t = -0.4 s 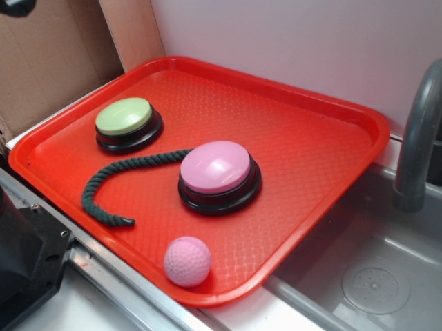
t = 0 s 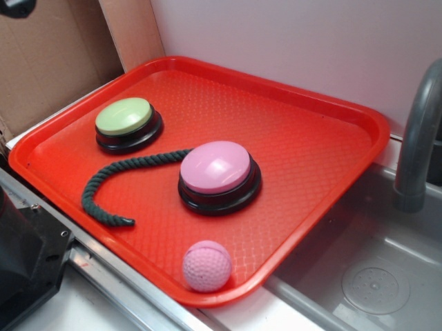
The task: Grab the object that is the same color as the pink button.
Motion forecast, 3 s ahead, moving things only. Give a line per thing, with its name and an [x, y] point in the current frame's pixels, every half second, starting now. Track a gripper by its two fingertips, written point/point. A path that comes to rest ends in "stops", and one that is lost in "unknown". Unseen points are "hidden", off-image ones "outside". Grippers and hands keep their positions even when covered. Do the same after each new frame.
pink golf ball: [207, 266] [208, 267] [210, 267] [211, 267] [207, 261] [202, 252] [199, 247]
robot's right gripper: outside/[26, 20] [49, 65]/[95, 75] [129, 156]/[182, 165] [184, 217]/[228, 239] [210, 258]/[252, 287] [219, 272]/[248, 292] [187, 218]/[213, 229]

